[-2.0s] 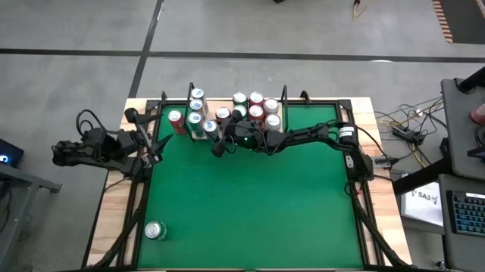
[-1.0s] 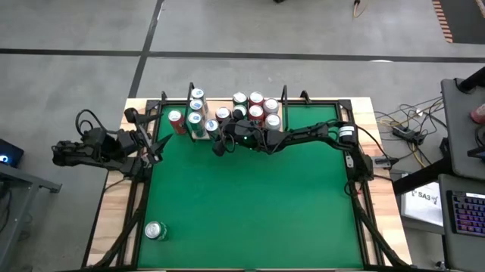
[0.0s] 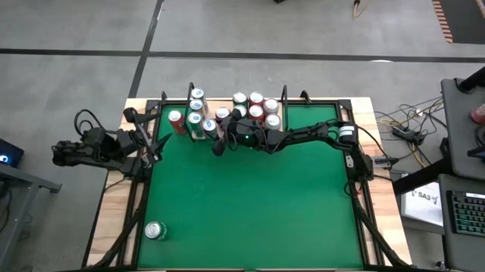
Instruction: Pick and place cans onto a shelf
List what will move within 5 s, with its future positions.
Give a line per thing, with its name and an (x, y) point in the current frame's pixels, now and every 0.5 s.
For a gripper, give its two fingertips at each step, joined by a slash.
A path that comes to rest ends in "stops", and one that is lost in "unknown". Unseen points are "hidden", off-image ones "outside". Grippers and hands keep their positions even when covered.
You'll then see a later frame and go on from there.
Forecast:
robot's left gripper: (163, 115)/(173, 133) (163, 115)/(172, 133) (163, 115)/(172, 133) (191, 137)/(196, 154) (202, 143)/(208, 157) (210, 146)/(214, 155) (214, 145)/(215, 146) (219, 146)/(219, 146) (221, 143)/(221, 143) stops

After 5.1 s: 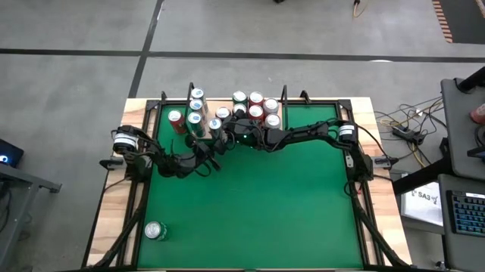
robot's left gripper: (219, 140)/(219, 140) (220, 140)/(220, 140) (219, 139)/(219, 139) (219, 139)/(219, 139) (219, 139)/(219, 139) (219, 141)/(219, 141) (222, 150)/(222, 150) (219, 149)/(219, 149) (206, 129)/(206, 129) (209, 122)/(209, 122) (210, 120)/(210, 120)
robot's right gripper: (209, 131)/(218, 119) (207, 131)/(216, 117) (212, 130)/(219, 117) (221, 127)/(222, 127) (222, 126)/(222, 126) (219, 123)/(219, 123) (219, 122)/(219, 122) (226, 115)/(226, 115) (226, 118)/(226, 118) (220, 122)/(220, 122) (217, 122)/(217, 122)

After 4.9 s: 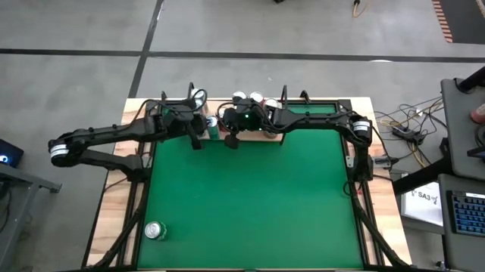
robot's left gripper: (210, 121)/(210, 121) (210, 121)/(210, 121) (209, 123)/(209, 123) (207, 121)/(207, 121) (197, 111)/(197, 111) (193, 111)/(193, 111) (194, 112)/(194, 112) (201, 114)/(201, 114) (200, 95)/(200, 95) (202, 88)/(202, 88) (201, 91)/(201, 91)
robot's right gripper: (217, 122)/(217, 122) (216, 127)/(216, 127) (216, 126)/(216, 126) (216, 129)/(216, 129) (210, 132)/(210, 132) (208, 128)/(208, 128) (210, 126)/(210, 126) (224, 118)/(224, 117) (243, 112)/(243, 112) (250, 111)/(250, 111) (250, 112)/(250, 111)

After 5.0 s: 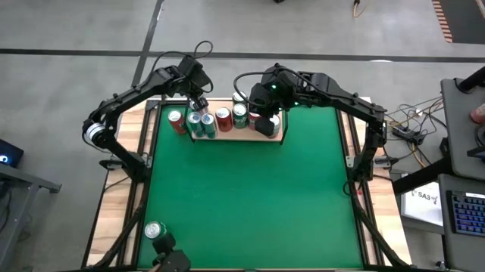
robot's left gripper: (201, 91)/(201, 91) (204, 94)/(204, 94) (204, 87)/(204, 87) (203, 89)/(203, 89) (207, 92)/(207, 92) (209, 86)/(209, 86) (209, 92)/(209, 92) (208, 94)/(208, 94) (208, 94)/(208, 94) (210, 94)/(210, 94) (210, 98)/(210, 98)
robot's right gripper: (250, 112)/(250, 111) (250, 112)/(250, 112) (250, 112)/(250, 112) (251, 112)/(251, 112) (251, 112)/(251, 112) (251, 112)/(251, 112) (251, 103)/(251, 103) (260, 104)/(260, 104) (268, 105)/(268, 105) (271, 109)/(272, 109) (274, 109)/(274, 109)

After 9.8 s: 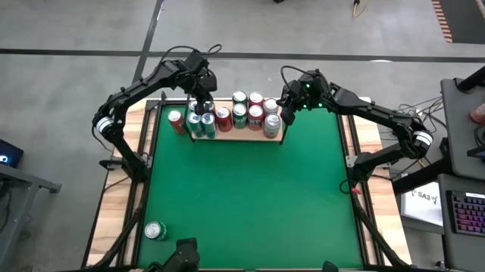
robot's left gripper: (212, 101)/(212, 101) (211, 100)/(211, 100) (213, 99)/(213, 99) (210, 121)/(210, 121) (196, 134)/(196, 134) (189, 170)/(189, 170) (162, 210)/(162, 210) (152, 228)/(152, 228) (153, 229)/(154, 237) (150, 217)/(153, 239) (153, 218)/(156, 240)
robot's right gripper: (275, 102)/(275, 102) (275, 102)/(275, 102) (267, 111)/(267, 111) (253, 123)/(254, 123) (246, 139)/(246, 139) (244, 149)/(244, 149) (244, 159)/(244, 159) (245, 168)/(245, 168) (247, 173)/(247, 173) (249, 184)/(249, 184) (249, 185)/(249, 185)

